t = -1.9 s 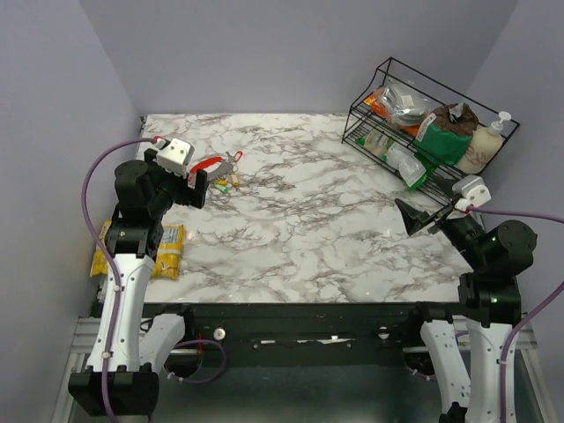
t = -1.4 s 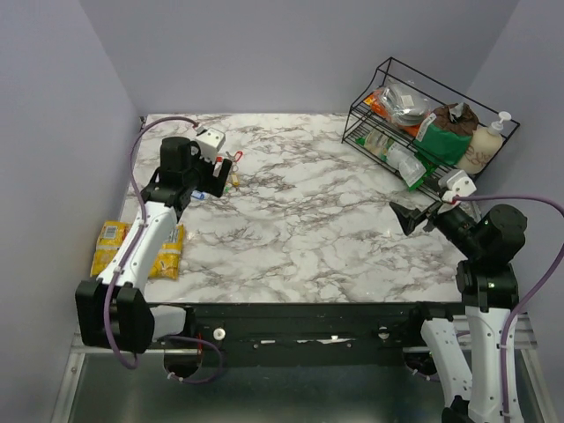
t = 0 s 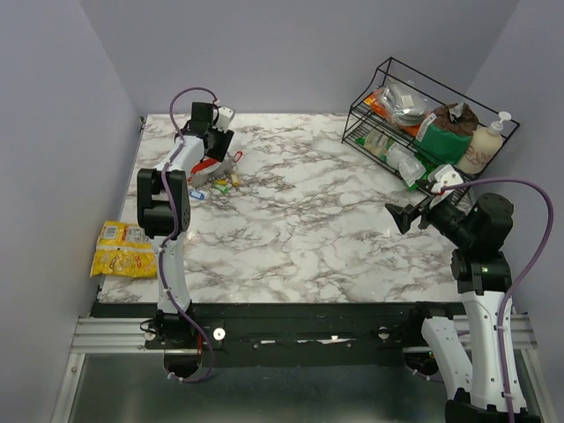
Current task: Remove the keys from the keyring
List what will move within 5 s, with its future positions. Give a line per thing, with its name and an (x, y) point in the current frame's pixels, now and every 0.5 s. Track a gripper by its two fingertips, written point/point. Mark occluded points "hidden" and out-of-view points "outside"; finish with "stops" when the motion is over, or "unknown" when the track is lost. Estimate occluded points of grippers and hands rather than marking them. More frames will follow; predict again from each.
red-handled keyring with tagged keys: (217, 171) (217, 171) (217, 171) (217, 172) (224, 182) (239, 199) (243, 202) (243, 202) (244, 202) (245, 202) (247, 207)
robot's left gripper: (205, 148)/(221, 155) (201, 157)/(215, 165) (203, 159)/(214, 167) (207, 167)/(213, 171) (217, 178)/(221, 182) (230, 186)/(241, 198) (247, 199)/(257, 212) (258, 196)/(266, 206) (264, 201)/(267, 206) (264, 201)/(264, 201) (268, 196)/(268, 196)

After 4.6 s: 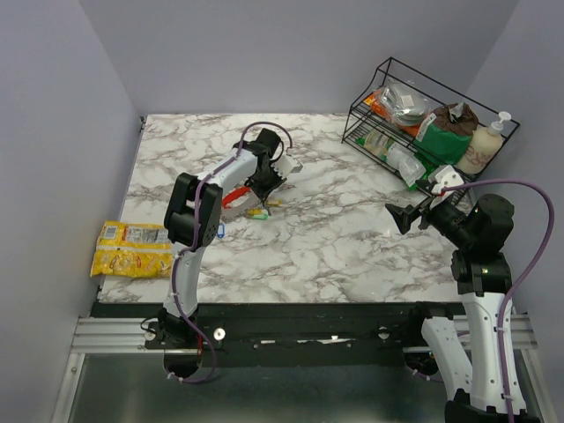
red-handled keyring with tagged keys: (245, 202) (250, 210) (268, 226) (286, 232) (296, 231) (305, 230) (307, 227) (308, 226) (319, 221) (322, 225) (322, 240)
robot's left gripper: (265, 201)/(265, 201) (270, 197)/(270, 197) (286, 208)/(286, 208) (301, 216)/(301, 216) (312, 211)/(312, 211) (319, 205)/(319, 205) (320, 202)/(320, 202) (320, 202)/(320, 202) (315, 198)/(322, 207) (309, 195)/(317, 207) (316, 203)/(320, 213)
robot's right gripper: (387, 203)/(414, 181) (378, 213)/(400, 188) (364, 226)/(378, 197) (341, 229)/(351, 202) (324, 223)/(336, 195) (317, 215)/(332, 189) (320, 209)/(332, 192) (322, 206)/(328, 197) (329, 202)/(329, 202) (335, 204)/(335, 204) (336, 220)/(336, 220)

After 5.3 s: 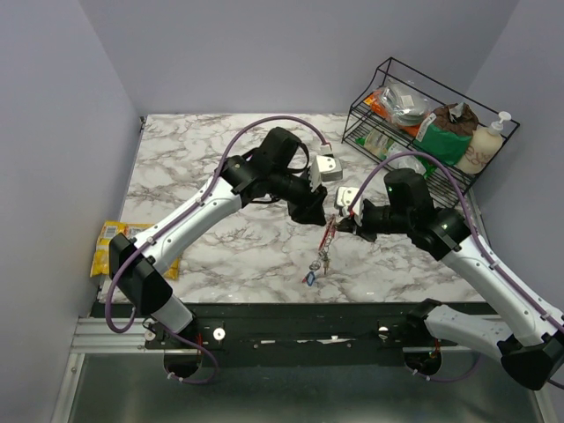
robot's left gripper: (325, 215)/(326, 223) (324, 222)/(325, 229) (328, 224)/(328, 235) (331, 226)/(331, 237) (329, 225)/(329, 236) (330, 228)/(329, 237) (329, 230)/(329, 237) (327, 223)/(326, 236) (326, 224)/(324, 237) (328, 225)/(326, 238) (332, 233)/(331, 241)
robot's right gripper: (337, 227)/(337, 227) (336, 228)/(336, 228) (336, 235)/(336, 235) (338, 238)/(338, 238) (336, 238)/(336, 238) (335, 237)/(335, 237) (335, 235)/(335, 235) stops

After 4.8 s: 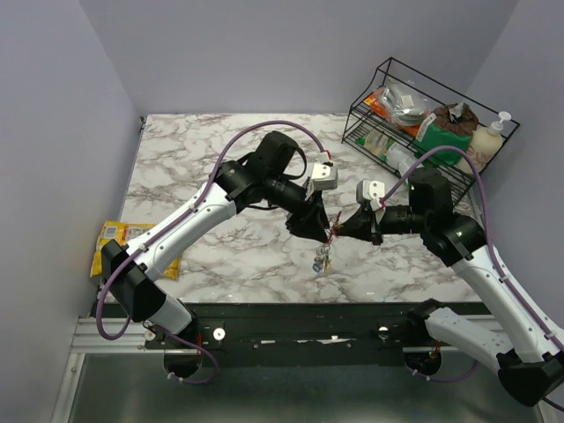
red-handled keyring with tagged keys: (327, 246) (324, 253) (328, 251) (327, 245) (327, 249) (326, 255) (325, 261) (332, 266) (331, 264) (330, 258) (333, 252)
robot's left gripper: (330, 229)/(329, 240) (331, 236)/(331, 236) (333, 234)/(333, 234) (333, 229)/(333, 229) (331, 230)/(331, 230) (327, 240)/(327, 240) (328, 246)/(328, 246) (333, 253)/(333, 253) (334, 246)/(334, 246) (332, 242)/(332, 242) (334, 236)/(334, 245)
robot's right gripper: (336, 231)/(336, 231) (335, 232)/(335, 232) (338, 229)/(338, 229) (344, 226)/(344, 226) (342, 231)/(342, 231) (334, 244)/(334, 244) (338, 245)/(338, 245) (339, 245)/(339, 245) (338, 239)/(338, 239) (336, 234)/(336, 234) (339, 224)/(339, 224)

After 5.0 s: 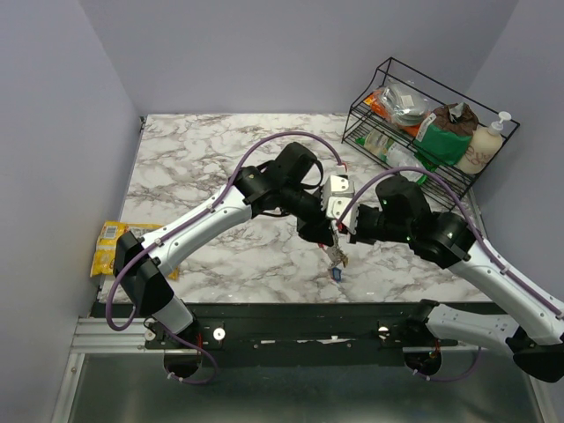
red-handled keyring with tagged keys: (333, 252) (337, 251) (331, 247) (331, 246) (331, 248) (329, 247) (329, 245) (329, 241) (330, 238) (330, 240) (330, 245)
robot's left gripper: (334, 236)/(334, 245) (336, 235)/(336, 245) (334, 227)/(335, 238) (332, 224)/(334, 235) (332, 223)/(333, 234) (332, 223)/(333, 235) (332, 225)/(333, 235) (332, 235)/(332, 235) (332, 232)/(332, 239) (331, 230)/(332, 238) (329, 225)/(330, 233)

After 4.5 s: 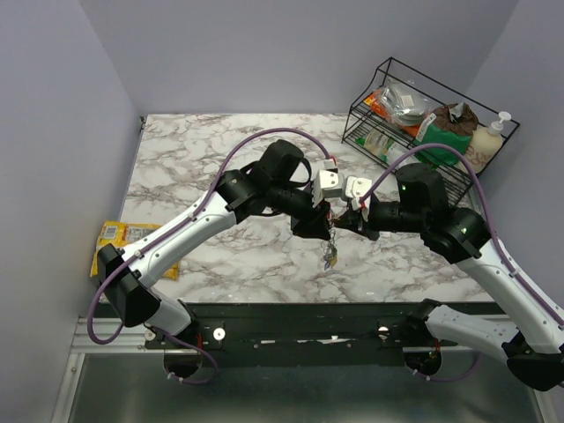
robot's left gripper: (331, 230)/(332, 238) (329, 225)/(330, 233) (330, 226)/(331, 235) (332, 231)/(331, 239) (333, 232)/(333, 240) (335, 233)/(335, 239) (335, 236)/(335, 236) (336, 227)/(336, 227) (338, 233)/(338, 233) (341, 232)/(341, 232) (340, 229)/(340, 229)
robot's right gripper: (335, 222)/(335, 222) (336, 224)/(336, 224) (338, 232)/(338, 232) (338, 232)/(338, 232) (339, 233)/(339, 233) (340, 232)/(340, 232) (340, 231)/(340, 230) (344, 220)/(344, 220) (340, 226)/(340, 224) (346, 223)/(346, 223) (353, 221)/(353, 221)

